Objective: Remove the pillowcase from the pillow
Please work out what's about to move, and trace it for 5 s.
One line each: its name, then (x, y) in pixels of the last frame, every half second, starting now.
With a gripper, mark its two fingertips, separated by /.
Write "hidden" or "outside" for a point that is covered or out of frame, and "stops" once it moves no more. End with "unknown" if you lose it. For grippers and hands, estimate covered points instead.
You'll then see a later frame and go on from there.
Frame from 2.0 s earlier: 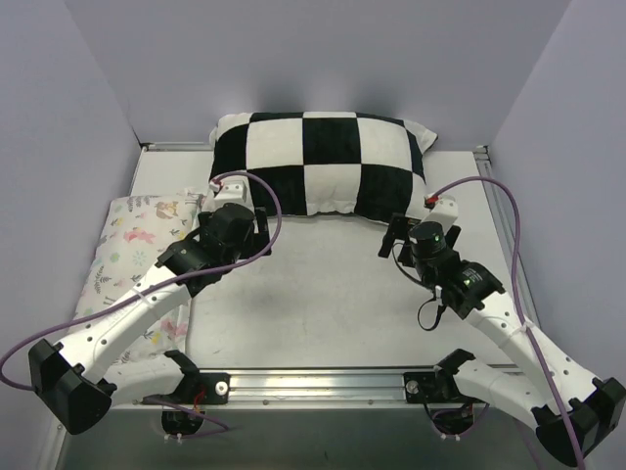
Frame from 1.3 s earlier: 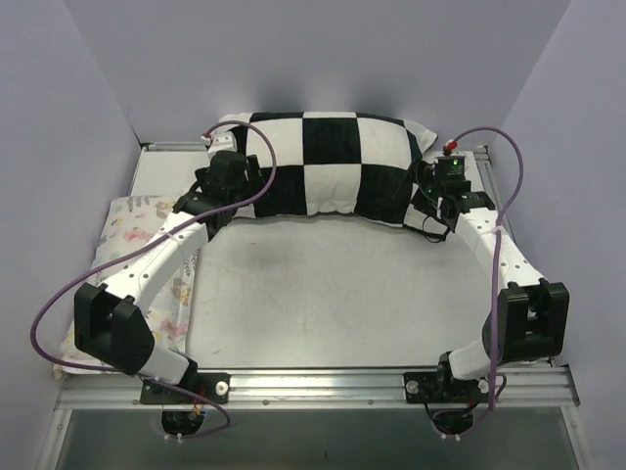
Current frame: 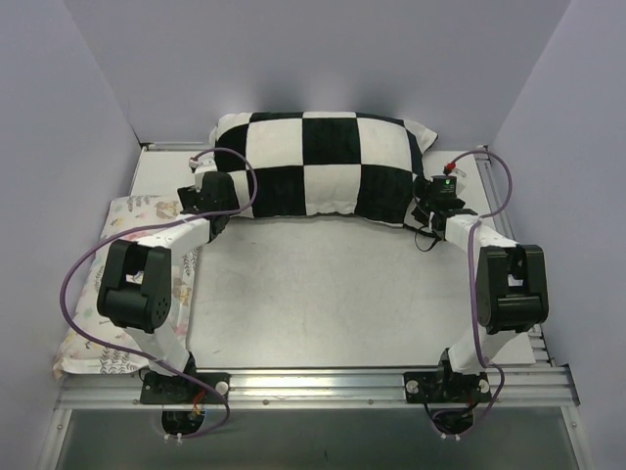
black and white checkered pillowcase: (321, 166) (321, 166) (322, 168) (334, 194) (327, 244) (325, 254) (323, 253) stops
robot's left gripper: (196, 212)/(226, 205) (203, 205)/(231, 201) (224, 200)/(224, 200) (223, 177)/(223, 177) (230, 154)/(230, 154) (263, 141)/(296, 142) (368, 224)/(399, 243) (387, 254)/(416, 276) (388, 258)/(417, 280) (386, 256)/(403, 265) (370, 248)/(370, 248)
robot's right gripper: (403, 206)/(431, 221) (408, 210)/(417, 216) (411, 210)/(413, 211) (450, 178)/(452, 179) (438, 193)/(440, 195) (425, 198)/(443, 214) (444, 186)/(470, 210) (428, 240)/(453, 264) (426, 243)/(450, 267) (428, 243)/(452, 267) (415, 241)/(441, 261)

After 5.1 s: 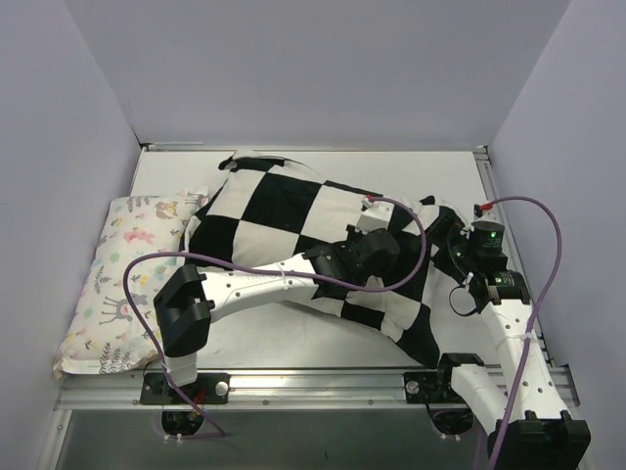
black and white checkered pillowcase: (319, 250) (311, 246) (309, 243) (309, 243) (304, 229) (299, 224) (298, 223) (297, 223) (295, 221) (292, 216) (289, 212)
white pillow: (319, 250) (313, 245) (311, 242) (311, 242) (313, 228) (313, 223) (313, 223) (313, 223) (312, 220) (307, 214) (302, 210)
robot's left gripper: (366, 244)/(366, 244) (360, 236)/(360, 236) (357, 235)/(357, 235) (357, 234)/(357, 234) (345, 221)/(345, 221) (326, 208)/(326, 208) (337, 212)/(365, 220) (378, 229)/(412, 245) (383, 244)/(383, 244) (373, 220)/(373, 220) (363, 206)/(363, 206)
robot's right gripper: (409, 242)/(436, 260) (384, 245)/(417, 253) (376, 249)/(410, 252) (367, 244)/(404, 245) (415, 248)/(422, 250) (409, 264)/(411, 265) (407, 263)/(409, 265) (408, 263)/(410, 264) (406, 259)/(412, 263) (406, 250)/(408, 251) (413, 252)/(415, 253)

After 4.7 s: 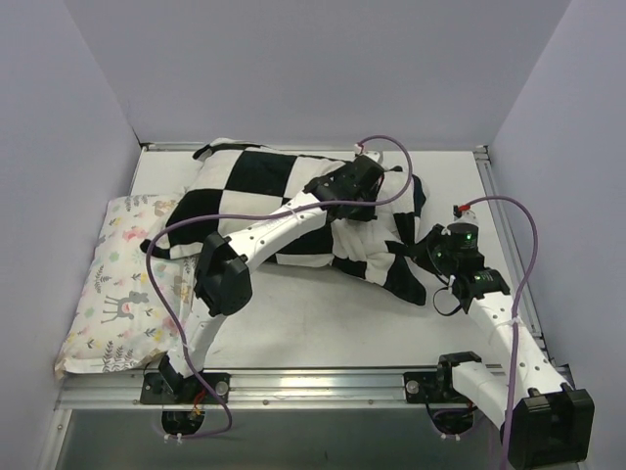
black and white checkered pillowcase: (291, 213) (287, 212) (286, 215) (283, 222) (277, 224) (272, 224) (270, 225) (276, 227) (285, 227) stops
white pillow: (304, 211) (301, 209) (298, 212) (296, 220) (295, 224) (300, 230) (305, 229) (312, 224) (320, 224) stops
robot's left gripper: (368, 214)/(368, 214) (356, 195)/(356, 195) (348, 211)/(348, 211) (351, 230)/(351, 230) (348, 249)/(348, 249) (324, 263)/(324, 263) (342, 243)/(342, 243) (395, 216)/(395, 216) (375, 204)/(404, 208) (328, 201)/(360, 203) (344, 220)/(344, 220)
robot's right gripper: (410, 250)/(412, 251) (412, 255)/(413, 256) (405, 258)/(408, 260) (394, 238)/(423, 246) (412, 234)/(418, 236) (411, 236)/(413, 237) (405, 206)/(422, 222) (418, 195)/(444, 214) (400, 233)/(431, 247) (391, 235)/(422, 247) (381, 234)/(404, 243)

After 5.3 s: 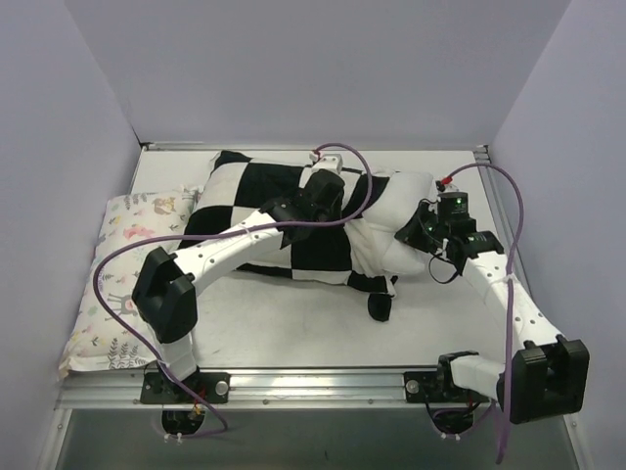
black and white checkered pillowcase: (286, 220) (278, 223) (280, 221) (283, 218) (283, 215) (271, 213) (272, 215) (277, 211) (284, 206) (285, 203) (289, 192)
white pillow: (319, 217) (340, 212) (340, 212) (340, 213) (340, 214) (340, 220) (337, 220) (329, 216) (323, 210) (321, 208) (316, 203)
robot's left gripper: (337, 216)/(337, 216) (289, 189)/(289, 189) (295, 226)/(325, 230) (289, 258)/(319, 262) (258, 228)/(258, 228) (235, 187)/(235, 187) (274, 163)/(274, 163) (274, 166)/(274, 166) (275, 153)/(305, 154) (295, 162)/(329, 167) (339, 242)/(369, 256)
robot's right gripper: (399, 236)/(403, 238) (429, 216)/(433, 219) (429, 221)/(434, 224) (430, 220)/(435, 222) (432, 215)/(437, 218) (430, 212)/(435, 216) (424, 198)/(447, 210) (414, 166)/(447, 182) (412, 172)/(447, 187) (393, 205)/(421, 216) (402, 205)/(407, 208)

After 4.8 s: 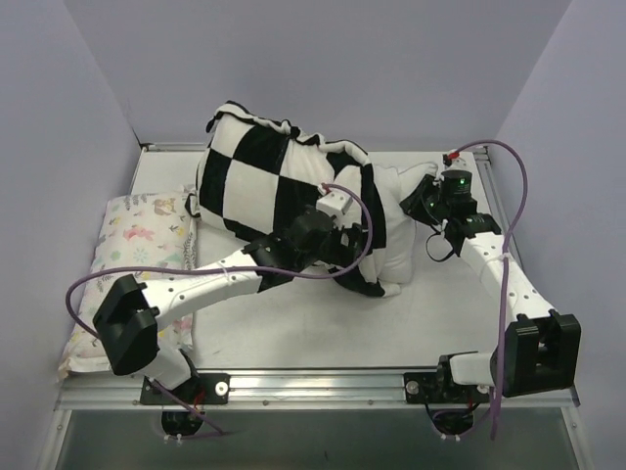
black and white checkered pillowcase: (289, 194) (289, 188) (279, 192) (273, 193) (275, 190) (277, 209) (290, 214) (293, 215) (293, 213) (296, 209) (292, 218)
white pillow: (317, 204) (315, 201) (325, 214) (331, 221) (334, 218) (348, 214) (357, 221) (359, 222) (359, 219) (363, 216) (371, 225)
robot's left gripper: (329, 235)/(359, 248) (330, 234)/(330, 234) (267, 218)/(267, 218) (282, 219)/(282, 219) (281, 206)/(281, 206) (273, 201)/(273, 201) (305, 217)/(332, 220) (230, 211)/(262, 203) (234, 236)/(246, 231) (224, 208)/(224, 208) (172, 213)/(172, 213)
robot's right gripper: (401, 205)/(406, 207) (409, 204)/(414, 206) (435, 191)/(448, 200) (343, 229)/(379, 222) (348, 240)/(351, 239) (409, 220)/(412, 221) (404, 225)/(434, 233) (374, 220)/(411, 222) (381, 221)/(385, 221) (393, 212)/(396, 213) (418, 208)/(421, 210)

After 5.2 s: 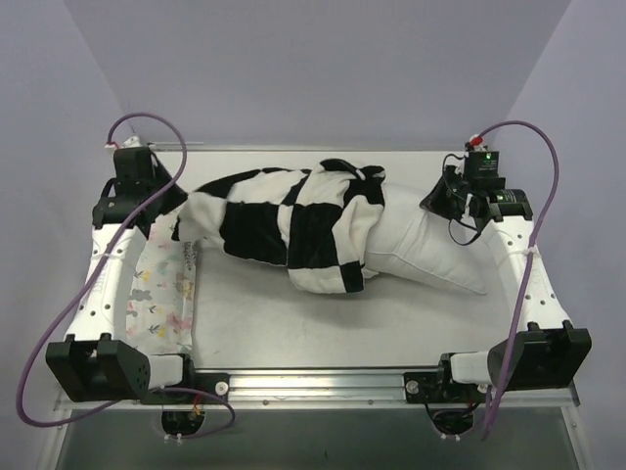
black and white checkered pillowcase: (290, 223) (302, 236) (299, 238) (299, 237) (293, 243) (281, 260) (278, 263) (278, 259) (276, 247) (271, 231) (270, 235)
white pillow: (375, 230) (382, 231) (381, 232) (379, 234) (374, 253) (359, 282) (352, 281) (351, 278) (355, 261) (364, 238) (364, 242)
robot's left gripper: (181, 198)/(186, 194) (257, 256)/(288, 258) (274, 287)/(307, 289) (292, 265)/(292, 265) (292, 219)/(292, 219) (282, 197)/(282, 197) (276, 181)/(301, 178) (300, 221)/(331, 230) (311, 234)/(311, 234) (254, 218)/(254, 218) (270, 227)/(270, 227)
robot's right gripper: (423, 204)/(426, 205) (422, 208)/(425, 209) (421, 211)/(424, 212) (416, 212)/(419, 212) (424, 197)/(427, 198) (391, 170)/(428, 176) (379, 244)/(418, 243) (369, 268)/(405, 265) (389, 237)/(392, 237) (417, 215)/(420, 217) (347, 229)/(384, 216)

